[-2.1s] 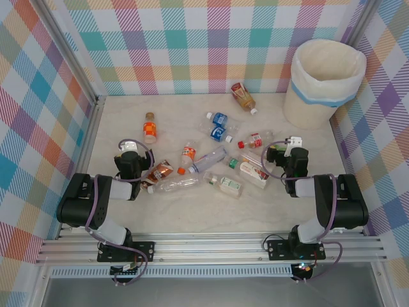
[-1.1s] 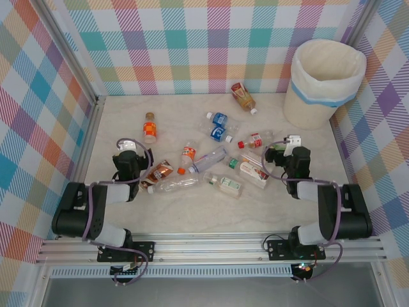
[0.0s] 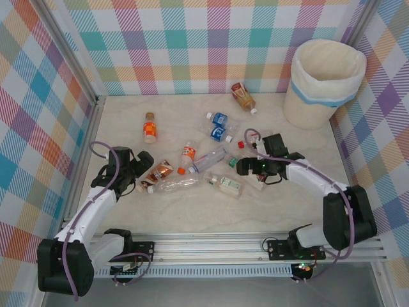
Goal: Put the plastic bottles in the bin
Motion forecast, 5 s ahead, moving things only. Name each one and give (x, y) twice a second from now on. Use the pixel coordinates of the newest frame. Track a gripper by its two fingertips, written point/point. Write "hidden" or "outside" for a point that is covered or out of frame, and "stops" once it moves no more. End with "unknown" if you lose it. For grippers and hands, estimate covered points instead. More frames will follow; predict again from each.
clear bottle with green neck band and white label: (246, 173) (247, 170) (262, 126) (291, 60) (307, 40) (317, 44) hidden hidden hidden hidden hidden
clear unlabelled bottle with white cap: (175, 184) (175, 184) (175, 184) (175, 184) (175, 184) (175, 184) (175, 184) (175, 184) (176, 184) (179, 184) (186, 175)
red-label bottle with red cap: (256, 140) (257, 136) stops
robot's left gripper: (131, 174)/(148, 159) (131, 177)/(148, 162) (130, 176)/(147, 161) (137, 175)/(151, 159) (141, 178)/(153, 160) (146, 184)/(156, 164) (149, 186)/(159, 167) (161, 194)/(173, 174) (159, 194)/(166, 173) (163, 194)/(169, 180) (165, 190)/(171, 178)
robot's right gripper: (239, 169)/(258, 168) (239, 171)/(253, 169) (244, 141)/(256, 140) (295, 47)/(309, 49) (310, 39)/(325, 40) (307, 47)/(324, 48) (296, 53)/(318, 56) (276, 68)/(298, 72) (249, 113)/(263, 110) (250, 126)/(264, 123) (245, 137)/(258, 134)

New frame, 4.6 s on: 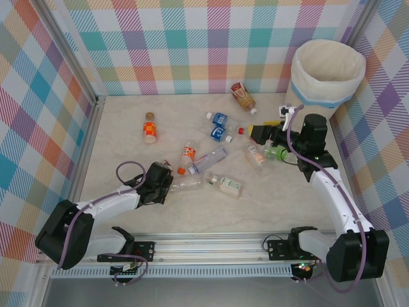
clear unlabelled bottle with white cap: (180, 184) (188, 173) (196, 162) (200, 158) (202, 157) (205, 155) (239, 116) (281, 72) (320, 47) (336, 40) hidden
robot's left gripper: (164, 193)/(169, 181) (165, 187)/(172, 176) (178, 162)/(186, 155) (191, 146)/(201, 144) (190, 145)/(201, 144) (180, 140)/(197, 132) (160, 166)/(176, 152) (152, 175)/(165, 160) stops
robot's right gripper: (250, 127)/(263, 124) (242, 141)/(255, 137) (208, 160)/(221, 155) (196, 166)/(208, 157) (198, 165)/(206, 159) (200, 162)/(208, 157) (225, 136)/(235, 133) (278, 73)/(292, 74) (307, 56)/(323, 60) (321, 46)/(336, 53) (326, 53)/(342, 61)

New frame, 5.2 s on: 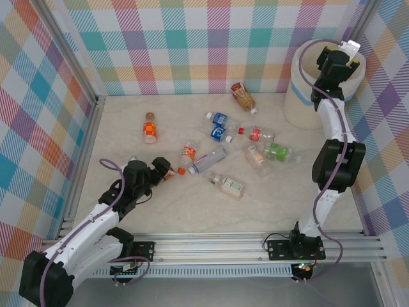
robot's left gripper: (154, 179)/(166, 163) (153, 180)/(165, 164) (150, 189)/(159, 170) (146, 189)/(146, 167) (140, 197)/(134, 176) (141, 199)/(137, 187) (141, 200)/(140, 195) (134, 189)/(139, 167) (137, 184)/(157, 174) (149, 193)/(169, 190) (151, 195)/(162, 194)
robot's right gripper: (332, 50)/(350, 59) (323, 52)/(347, 61) (283, 72)/(306, 72) (247, 109)/(265, 100) (246, 120)/(264, 112) (245, 124)/(262, 116) (243, 128)/(259, 122) (240, 130)/(256, 124) (241, 131)/(257, 126) stops

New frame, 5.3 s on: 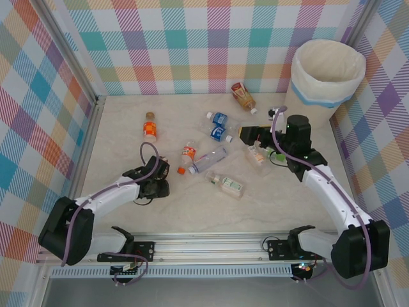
brown coffee bottle: (158, 175) (191, 150) (209, 146) (222, 143) (243, 128) (282, 85) (305, 56) (312, 48) (321, 42) hidden hidden
robot's left gripper: (157, 191)/(164, 191) (191, 167)/(197, 166) (210, 164)/(215, 165) (217, 164)/(222, 165) (209, 159)/(224, 162) (190, 151)/(209, 151) (183, 153)/(202, 151) (182, 155)/(201, 151) (182, 156)/(200, 153) (181, 159)/(200, 155) (179, 161)/(197, 157)
robot's right gripper: (240, 129)/(257, 128) (212, 142)/(225, 149) (202, 135)/(213, 141) (210, 133)/(218, 137) (236, 116)/(245, 117) (275, 73)/(289, 73) (299, 45)/(317, 45) (304, 36)/(321, 34) (308, 38)/(325, 37) (302, 49)/(320, 47) (302, 57)/(323, 59)

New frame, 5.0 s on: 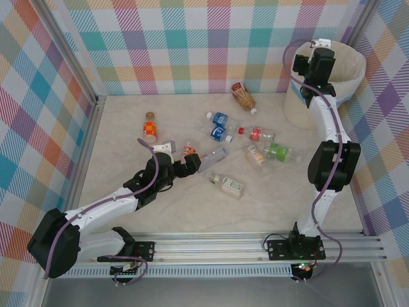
clear bottle with pale peach label: (256, 157) (256, 157) (256, 157) (256, 157) (256, 157) (256, 157) (256, 158) (264, 147) (287, 119) (310, 91) (332, 74)
white lined bin: (323, 83) (323, 83) (324, 88) (319, 92) stops
robot's left gripper: (179, 161)/(197, 157) (179, 161)/(197, 157) (178, 161)/(196, 157) (178, 162)/(196, 157) (171, 163)/(190, 157) (155, 169)/(172, 157) (157, 171)/(173, 159) (164, 172)/(182, 161) stops
robot's right gripper: (302, 57)/(324, 59) (289, 71)/(311, 71) (292, 73)/(299, 72) (288, 76)/(290, 76) (277, 82)/(295, 79) (244, 144)/(260, 141) (244, 153)/(259, 150) (243, 158)/(256, 155) (245, 149)/(256, 146) (271, 97)/(283, 98) (333, 58)/(344, 66)

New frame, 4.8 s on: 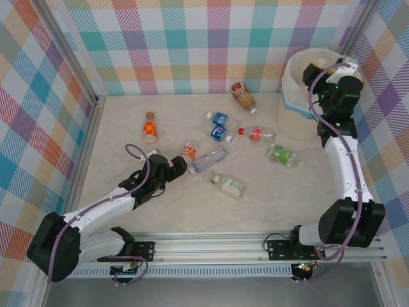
clear bottle with pale peach label: (324, 74) (344, 75) (342, 83) hidden hidden hidden hidden hidden hidden hidden hidden
orange-label bottle with orange cap: (187, 157) (187, 157) (187, 157) (187, 157) (187, 157) (187, 157) (188, 156) (188, 155) (191, 153) (204, 155) (211, 157)
robot's left gripper: (164, 173)/(181, 162) (163, 172)/(181, 161) (165, 173)/(182, 163) (165, 174)/(183, 163) (165, 170)/(185, 162) (174, 165)/(193, 160) (177, 159)/(194, 156) (181, 159)/(191, 158) (184, 155)/(194, 154) (204, 155)/(213, 158) (208, 156)/(217, 160)
robot's right gripper: (311, 65)/(323, 69) (349, 64)/(355, 74) (353, 59)/(358, 76) (349, 59)/(356, 80) (333, 63)/(346, 79) (278, 100)/(294, 108) (264, 119)/(279, 127) (250, 125)/(266, 131) (234, 129)/(249, 135) (217, 136)/(230, 142) (208, 139)/(218, 144)

